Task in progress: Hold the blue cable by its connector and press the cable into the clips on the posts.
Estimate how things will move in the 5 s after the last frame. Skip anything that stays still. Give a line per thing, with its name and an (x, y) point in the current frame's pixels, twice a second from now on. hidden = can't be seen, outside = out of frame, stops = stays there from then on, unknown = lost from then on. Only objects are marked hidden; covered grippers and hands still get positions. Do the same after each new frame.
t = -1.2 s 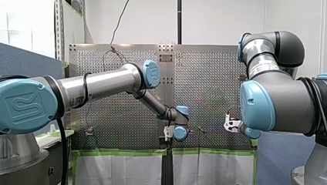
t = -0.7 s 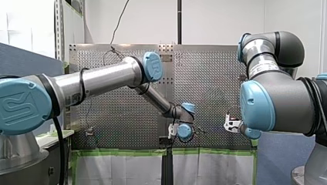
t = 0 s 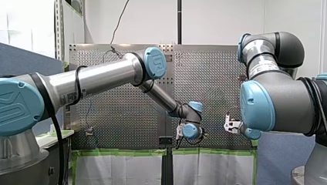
robot's left gripper: (202, 133) (204, 132) (205, 132) (205, 133) (205, 134) (203, 135) (203, 123) (197, 110) (194, 102) (188, 95) (182, 89)

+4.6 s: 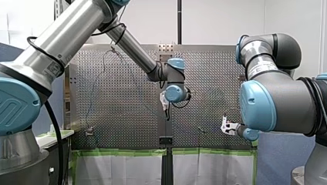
robot's left gripper: (187, 94) (181, 88) (175, 83) (172, 91) (161, 101) (149, 112) (143, 121) stops
robot's right gripper: (229, 126) (228, 126) (227, 126) (227, 126) (230, 124) (226, 118) (225, 106) stops

